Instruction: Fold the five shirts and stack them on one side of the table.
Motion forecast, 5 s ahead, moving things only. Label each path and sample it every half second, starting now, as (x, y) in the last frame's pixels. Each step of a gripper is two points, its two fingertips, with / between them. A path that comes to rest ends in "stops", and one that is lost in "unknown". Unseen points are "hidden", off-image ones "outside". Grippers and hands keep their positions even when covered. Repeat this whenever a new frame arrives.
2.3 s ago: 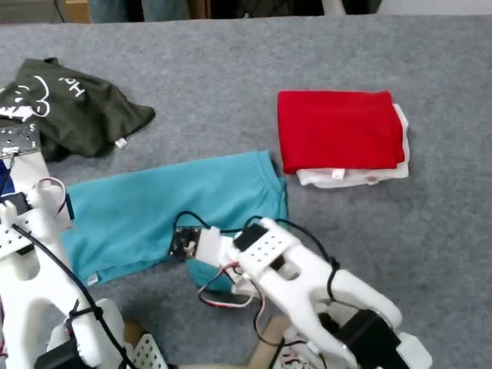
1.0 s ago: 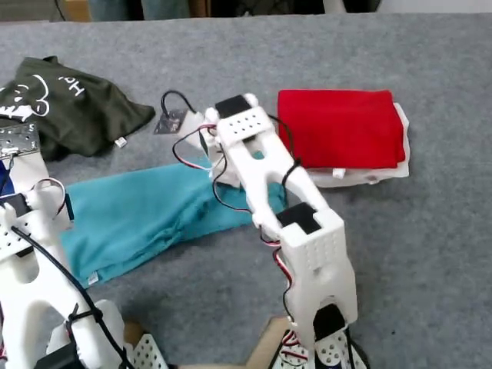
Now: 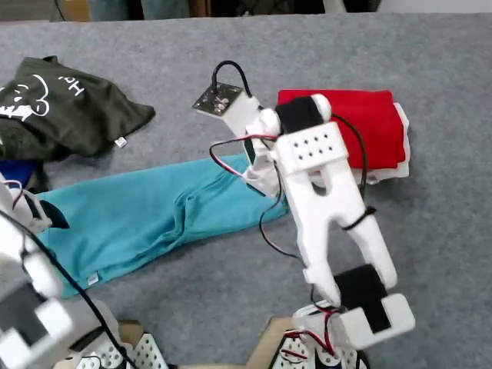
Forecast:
turquoise shirt: (153, 212) (153, 212) (153, 212) (149, 213) (149, 214) (170, 208) (200, 201) (212, 200) stops
left gripper: (50, 244)/(69, 228) (45, 250)/(64, 235) (41, 256)/(58, 242) (50, 259)/(57, 255) (47, 235)/(52, 233) (101, 209)/(106, 209) (185, 185)/(191, 186) (228, 173)/(238, 175) (196, 154)/(222, 155) (85, 176)/(107, 169) (93, 210)/(113, 204)
right gripper: (251, 189)/(266, 175) (257, 192)/(269, 180) (263, 195)/(272, 185) (264, 195)/(272, 186) (261, 177)/(272, 166) (297, 138)/(310, 131) (348, 113)/(362, 109) (368, 107)/(382, 104) (330, 122)/(344, 117) (204, 176)/(219, 165) (208, 196)/(219, 189)

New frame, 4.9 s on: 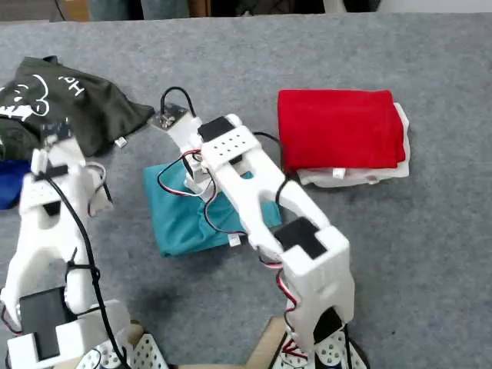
turquoise shirt: (212, 201) (212, 201) (213, 201) (220, 200) (220, 199) (218, 199) (221, 201) (219, 196) (270, 152) (319, 138) (357, 127)
left gripper: (92, 209)/(112, 204) (97, 211)/(115, 205) (112, 209)/(129, 204) (154, 194)/(160, 192) (154, 191)/(160, 190) (129, 198)/(144, 194) (129, 198)/(144, 194) (129, 198)/(144, 194) (125, 195)/(140, 190) (107, 184)/(127, 177) (86, 167)/(108, 156)
right gripper: (195, 191)/(208, 183) (259, 217)/(267, 212) (258, 197)/(270, 191) (273, 217)/(281, 213) (275, 200)/(289, 195) (240, 204)/(258, 198) (244, 215)/(251, 214) (244, 197)/(250, 195) (292, 142)/(298, 140) (347, 130)/(354, 131) (389, 121)/(398, 123)

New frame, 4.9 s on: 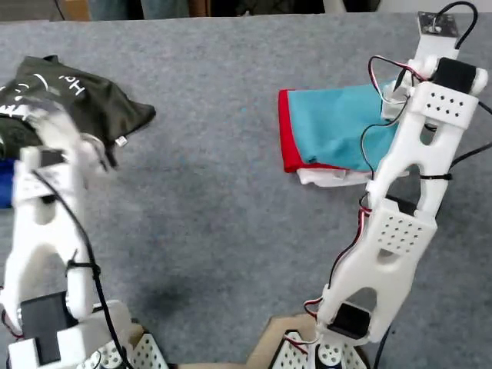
dark green printed shirt: (63, 114) (63, 114) (62, 115) (60, 121) (135, 188) (133, 201) (133, 207) (139, 208) (166, 215) (202, 233) (209, 237)
royal blue shirt: (27, 154) (27, 153) (29, 151) (37, 141) (104, 142) stops
left gripper: (94, 175)/(116, 166) (63, 140)/(83, 128) (68, 132)/(73, 129) (75, 108)/(81, 105) (160, 206)/(165, 209) (95, 226)/(107, 223) (37, 242)/(51, 230) (26, 238)/(38, 224) (28, 216)/(43, 201) (51, 183)/(72, 171) (60, 157)/(70, 152)
right gripper: (392, 121)/(398, 123) (378, 116)/(395, 120) (372, 105)/(389, 108) (369, 125)/(386, 127) (329, 137)/(346, 137) (220, 150)/(240, 142) (174, 180)/(193, 169) (218, 174)/(224, 171) (287, 192)/(292, 189) (322, 222)/(327, 217) (298, 234)/(314, 223)

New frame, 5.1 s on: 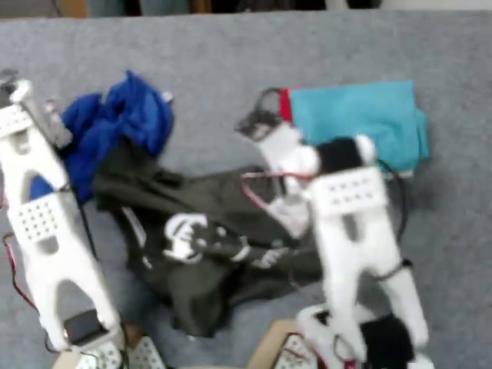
dark green printed shirt: (209, 237) (209, 237) (209, 237) (209, 237) (210, 234) (212, 230) (214, 226) (232, 208) (240, 213) (160, 154) (135, 117)
royal blue shirt: (103, 144) (77, 141) (75, 145) stops
left gripper: (61, 152)/(68, 149) outside outside outside outside outside (29, 221)/(48, 206) (158, 229)/(181, 228) (185, 249)/(190, 251) (75, 163)/(81, 161) (21, 123)/(26, 121)
right gripper: (291, 235)/(309, 223) (178, 186)/(199, 172) (154, 192)/(171, 180) (170, 158)/(186, 149) (194, 131)/(207, 123) (196, 131)/(205, 125) (198, 131)/(204, 128) (251, 65)/(257, 62) (264, 58)/(269, 55) (255, 78)/(260, 74) (256, 40)/(261, 35)

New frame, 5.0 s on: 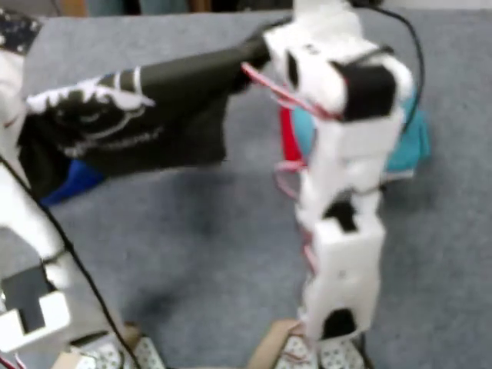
dark green printed shirt: (135, 117) (142, 138) (149, 140) (155, 142) (159, 142) (159, 141) (158, 140) (150, 140) (135, 153) (128, 178) (127, 183)
left gripper: (21, 123)/(26, 121) (11, 109)/(17, 108) (70, 119)/(84, 117) (129, 130)/(150, 127) (197, 167)/(220, 167) (234, 199)/(256, 199) (240, 200)/(252, 200) (185, 193)/(191, 193) (74, 206)/(80, 206) (18, 221)/(24, 220) (10, 224)/(17, 223)
right gripper: (256, 40)/(261, 35) (252, 31)/(260, 27) (257, 53)/(264, 49) (262, 74)/(268, 70) (271, 91)/(276, 87) (276, 97)/(281, 93) (276, 97)/(281, 93) (273, 108)/(278, 105) (254, 164)/(260, 160) (232, 204)/(248, 192) (219, 243)/(232, 226)

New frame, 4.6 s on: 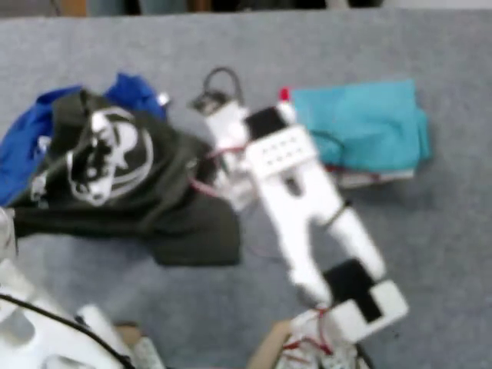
dark green printed shirt: (127, 183) (127, 183) (127, 183) (127, 183) (127, 183) (127, 183) (119, 174) (159, 188) (207, 221) (170, 196) (169, 183)
left gripper: (9, 224)/(15, 223) (11, 224)/(17, 223) (15, 224)/(21, 223) (15, 224)/(22, 223) (16, 224)/(22, 223) (16, 224)/(22, 223) (6, 194)/(12, 192) (0, 175)/(5, 173) outside (15, 127)/(21, 124) (33, 103)/(38, 101)
right gripper: (228, 211)/(246, 197) (217, 251)/(229, 234) (214, 261)/(223, 243) (213, 261)/(221, 244) (212, 261)/(220, 246) (218, 251)/(221, 246) (221, 212)/(224, 207) (323, 141)/(333, 137) (383, 83)/(398, 80) (284, 33)/(291, 31) (248, 48)/(253, 44)

